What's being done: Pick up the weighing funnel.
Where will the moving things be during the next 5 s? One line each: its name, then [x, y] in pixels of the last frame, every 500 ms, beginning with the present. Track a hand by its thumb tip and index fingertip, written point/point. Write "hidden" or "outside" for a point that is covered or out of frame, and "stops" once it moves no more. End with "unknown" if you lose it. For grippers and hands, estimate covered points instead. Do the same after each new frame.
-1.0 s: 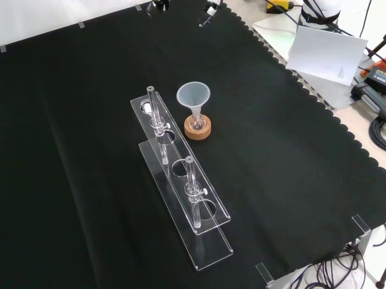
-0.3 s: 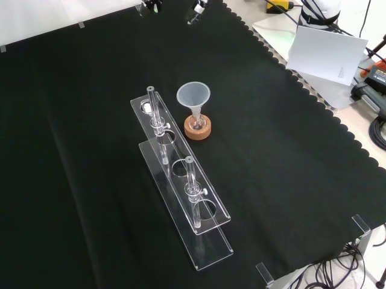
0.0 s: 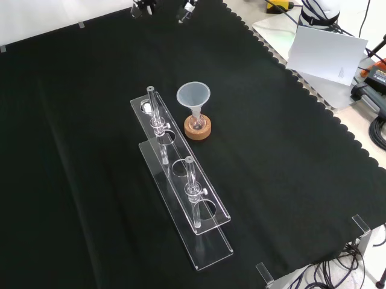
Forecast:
white and black robot hand: [180, 22]/[134, 17] [168, 42]/[127, 39] [164, 61]/[126, 61] [164, 81]/[129, 82] [164, 96]/[131, 98] [163, 105]/[131, 107] [161, 108]/[130, 107] [159, 109]/[127, 106] [158, 109]/[127, 107] stops

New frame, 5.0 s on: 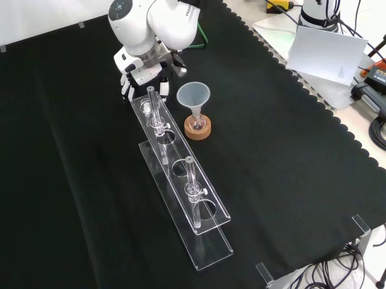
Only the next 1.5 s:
small glass weighing funnel: [146, 108] [147, 100] [148, 90] [149, 78]
white and black robot hand: [156, 108]/[128, 107] [157, 100]/[131, 95] [158, 90]/[134, 83] [158, 79]/[136, 70]

